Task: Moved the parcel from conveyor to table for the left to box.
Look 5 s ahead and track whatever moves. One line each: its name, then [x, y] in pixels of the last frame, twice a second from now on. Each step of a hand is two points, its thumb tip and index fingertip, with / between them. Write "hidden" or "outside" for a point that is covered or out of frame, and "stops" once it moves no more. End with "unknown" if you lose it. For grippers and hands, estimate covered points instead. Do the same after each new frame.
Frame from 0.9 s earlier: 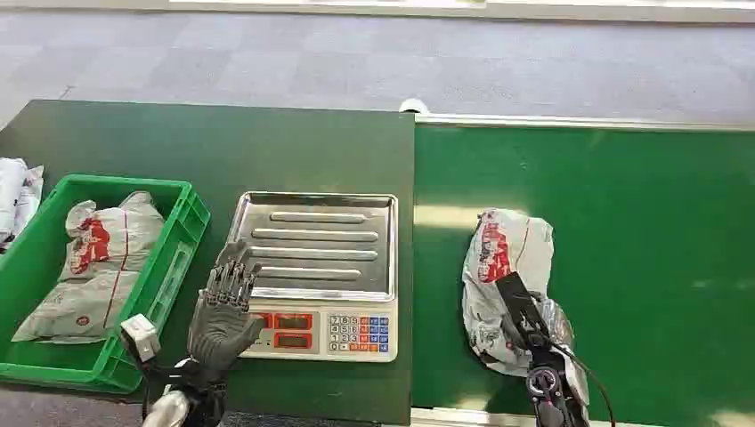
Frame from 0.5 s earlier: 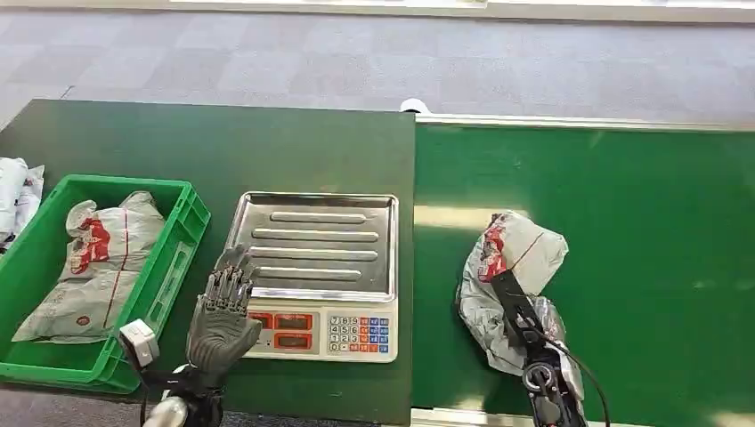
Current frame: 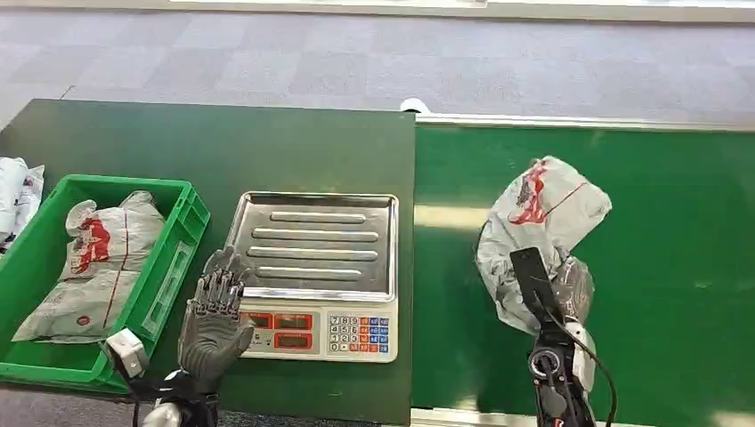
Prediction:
grey plastic parcel with red print: [538, 242] [537, 171] [372, 193] [308, 228] [314, 247] [315, 248] [315, 248] [317, 243] [294, 230] [256, 212] [217, 193]
left robot hand: [249, 324]/[241, 283] [245, 322]/[235, 275] [232, 291]/[224, 237] [219, 273]/[212, 220] [214, 270]/[206, 220] [264, 267]/[229, 219] [315, 261]/[264, 208] [346, 258]/[312, 223] [330, 250]/[307, 226] [283, 237]/[264, 215] [237, 224]/[221, 204]
right robot hand: [533, 269]/[560, 258] [527, 209]/[554, 195] [387, 215]/[401, 190] [325, 224]/[328, 180] [331, 212]/[339, 161] [382, 202]/[461, 124] [407, 227]/[509, 150] [392, 245]/[490, 164] [382, 251]/[477, 169] stops

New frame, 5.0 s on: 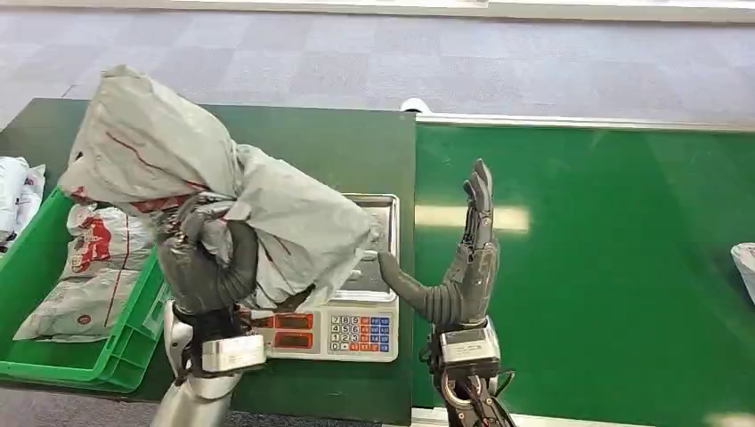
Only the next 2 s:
grey plastic parcel with red print: [217, 193] [133, 208] [80, 239] [80, 259] [93, 263]
white plastic parcel with small red mark: [747, 268] [743, 274] [739, 279] [735, 284] [733, 288]
left robot hand: [237, 224]/[221, 204] [128, 211]/[95, 203] [72, 228]/[35, 220] [91, 239]/[46, 227] [143, 226]/[59, 201]
right robot hand: [383, 255]/[475, 173] [384, 257]/[475, 177] [374, 262]/[456, 177] [361, 266]/[433, 179] [356, 271]/[422, 183]

